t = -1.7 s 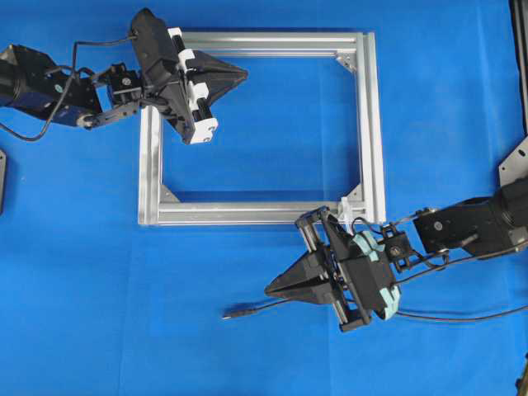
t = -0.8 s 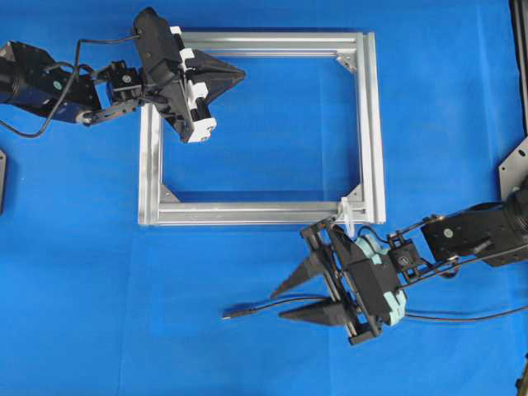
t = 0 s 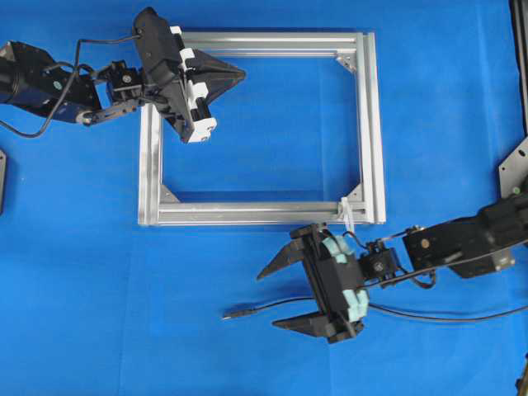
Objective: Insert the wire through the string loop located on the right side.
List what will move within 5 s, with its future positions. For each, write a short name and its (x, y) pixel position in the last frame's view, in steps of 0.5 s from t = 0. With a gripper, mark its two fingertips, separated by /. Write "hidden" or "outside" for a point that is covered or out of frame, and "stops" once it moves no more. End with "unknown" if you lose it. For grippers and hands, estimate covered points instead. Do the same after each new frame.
black wire with plug: (375, 308) (375, 308) (375, 308) (373, 300) (373, 299) (373, 299) (373, 299) (373, 299) (373, 299) (387, 293) (418, 272)
robot's right gripper: (274, 330)/(259, 277) (269, 327)/(258, 277) (263, 316)/(257, 289) (261, 303)/(261, 302) (263, 305)/(262, 304) (263, 306)/(263, 305) (264, 306)/(263, 305) (264, 307)/(264, 305) (264, 306)/(263, 305) (280, 303)/(279, 302) (354, 283)/(353, 282)

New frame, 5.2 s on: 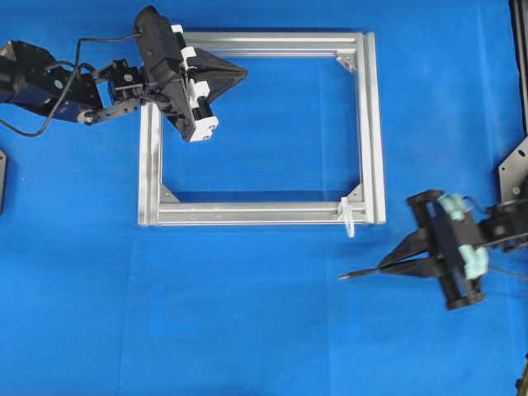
black wire with plug: (434, 261) (446, 250) (444, 236) (443, 222) (441, 214) (441, 214) (441, 214) (441, 214) (439, 214) (429, 220) (423, 223)
robot's right gripper: (383, 271)/(382, 270) (411, 259)/(410, 258) (402, 234)/(402, 233) (398, 215)/(398, 214) (398, 215)/(398, 214) (398, 215)/(398, 214) (398, 215)/(398, 214) (398, 215)/(398, 214) (397, 215)/(397, 214) (372, 217)/(372, 216) (354, 219)/(354, 218)

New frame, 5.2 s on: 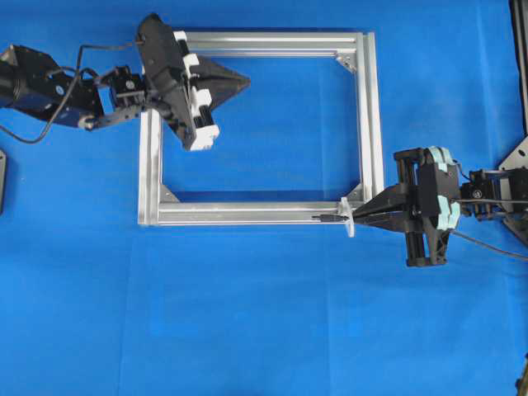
robot's left gripper: (244, 83)/(245, 87) (254, 180)/(254, 183) (251, 221)/(250, 225) (298, 226)/(298, 230) (335, 225)/(335, 229) (336, 197)/(334, 253) (329, 199)/(329, 252) (329, 199)/(328, 251) (328, 199)/(327, 251) (330, 200)/(329, 250) (333, 218)/(333, 226)

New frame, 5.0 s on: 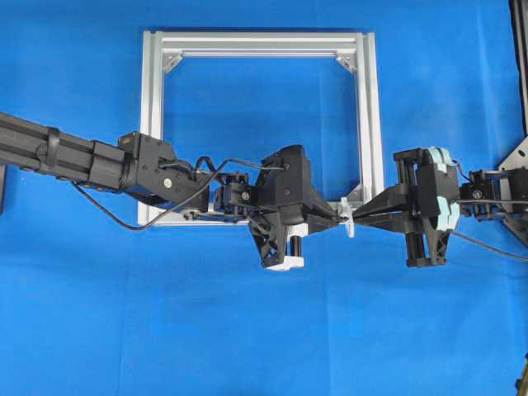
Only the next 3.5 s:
black wire with plug: (422, 223) (422, 223) (417, 224) (379, 223) (357, 222) (334, 221) stops
robot's left gripper: (333, 218)/(333, 226) (333, 218)/(333, 226) (325, 218)/(325, 226) (249, 204)/(249, 213) (151, 194)/(151, 202) (128, 195)/(127, 203) (130, 178)/(126, 224) (134, 175)/(129, 226)
robot's right gripper: (354, 219)/(354, 218) (356, 223)/(356, 216) (361, 248)/(357, 194) stops

